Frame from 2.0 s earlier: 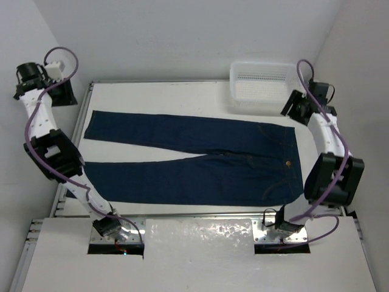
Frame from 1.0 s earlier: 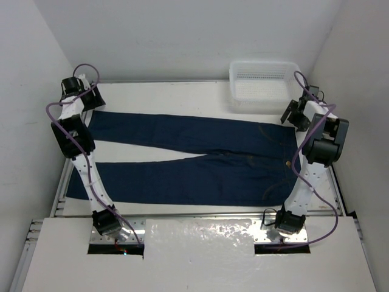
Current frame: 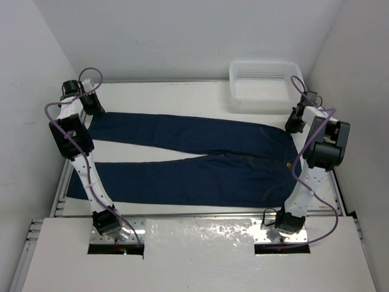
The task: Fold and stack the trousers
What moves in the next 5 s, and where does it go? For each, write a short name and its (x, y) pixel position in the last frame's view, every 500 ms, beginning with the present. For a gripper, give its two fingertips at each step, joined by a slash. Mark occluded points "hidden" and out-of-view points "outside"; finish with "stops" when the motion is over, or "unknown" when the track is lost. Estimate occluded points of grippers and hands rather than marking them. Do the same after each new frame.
dark blue denim trousers: (196, 162) (197, 162) (198, 161) (198, 161) (198, 161) (198, 161) (198, 161) (197, 164) (194, 171) (190, 182) (191, 185)
robot's left gripper: (105, 111)/(105, 111) (89, 105)/(89, 105) (91, 113)/(98, 112) (93, 112)/(101, 110) (97, 111)/(103, 108) (96, 112)/(104, 109) (100, 114)/(100, 114) (95, 111)/(95, 111) (71, 130)/(71, 130) (63, 163)/(63, 163) (62, 179)/(62, 179)
robot's right gripper: (288, 131)/(288, 131) (294, 119)/(294, 119) (289, 129)/(289, 129) (289, 128)/(289, 128) (290, 130)/(290, 130) (290, 129)/(290, 129) (290, 129)/(290, 129) (291, 128)/(291, 128) (305, 142)/(305, 142) (306, 163)/(306, 163) (303, 179)/(303, 179)

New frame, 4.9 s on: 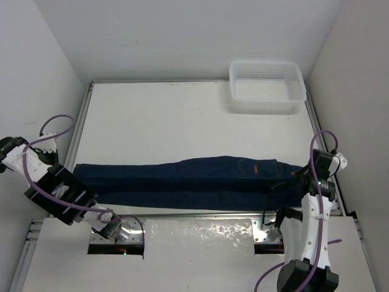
dark blue denim trousers: (191, 185) (192, 186) (193, 186) (193, 185) (193, 173) (191, 153) stops
robot's left gripper: (61, 177)/(61, 177) (61, 193)/(64, 193) (44, 175)/(52, 177) (84, 186)/(89, 188) (92, 175)/(97, 176) (83, 139)/(90, 140) (80, 157)/(87, 156) (85, 156)/(85, 156) (79, 140)/(79, 140) (82, 138)/(84, 137) (72, 145)/(83, 144)
robot's right gripper: (304, 176)/(304, 176) (309, 182)/(319, 198) (311, 145)/(317, 149) (266, 179)/(269, 180) (266, 170)/(269, 170) (265, 151)/(267, 152) (265, 148)/(267, 148) (265, 150)/(268, 151) (265, 155)/(268, 155) (265, 155)/(269, 156) (285, 146)/(298, 156)

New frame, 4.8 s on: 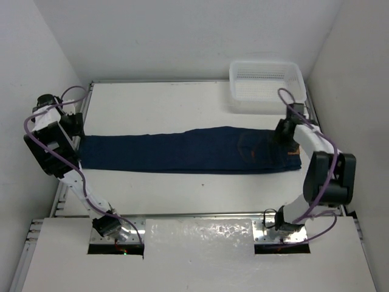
dark blue denim trousers: (191, 152) (191, 152) (191, 152) (192, 152) (196, 151) (204, 149) (213, 147) (217, 149) (220, 150) stops
robot's left gripper: (74, 139)/(84, 138) (75, 162)/(86, 159) (77, 164)/(89, 161) (90, 159)/(90, 159) (87, 144)/(87, 144) (119, 116)/(119, 116) (173, 108)/(173, 108) (200, 128)/(200, 128) (212, 140)/(215, 143) (202, 129)/(211, 139) (150, 153)/(162, 155)
robot's right gripper: (275, 144)/(287, 150) (287, 160)/(299, 173) (283, 164)/(294, 177) (285, 162)/(296, 174) (288, 156)/(300, 168) (282, 153)/(296, 162) (278, 151)/(292, 160) (276, 151)/(290, 160) (276, 152)/(290, 161) (266, 144)/(281, 151) (265, 145)/(281, 151)

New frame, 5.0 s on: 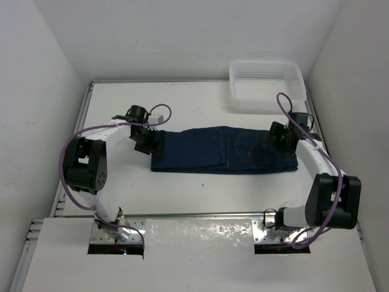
dark blue denim trousers: (221, 151) (222, 151) (184, 145) (181, 145) (185, 147) (190, 150) (190, 150) (189, 149) (192, 143) stops
robot's left gripper: (150, 153)/(162, 155) (159, 157)/(159, 157) (125, 129)/(125, 129) (171, 120)/(171, 120) (204, 149)/(204, 149) (219, 141)/(227, 150) (151, 113)/(164, 116) (159, 139)/(163, 139) (161, 146)/(161, 146) (152, 129)/(157, 129) (166, 123)/(166, 123)
robot's right gripper: (265, 145)/(281, 151) (267, 145)/(282, 151) (269, 144)/(285, 150) (269, 145)/(286, 151) (270, 144)/(286, 150) (265, 148)/(281, 154) (229, 143)/(241, 147) (224, 147)/(225, 147) (223, 125)/(223, 125) (230, 116)/(239, 116) (216, 142)/(216, 142)

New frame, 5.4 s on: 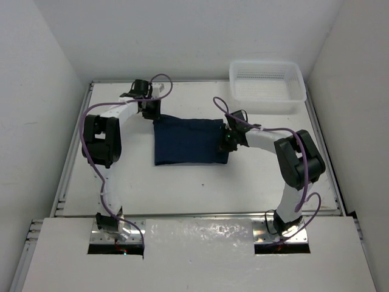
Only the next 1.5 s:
robot's left gripper: (160, 120)/(160, 120) (147, 102)/(156, 104) (98, 103)/(118, 101) (98, 127)/(118, 125)
robot's right gripper: (218, 150)/(218, 150) (230, 130)/(240, 133) (285, 124)/(301, 137) (286, 130)/(302, 143)

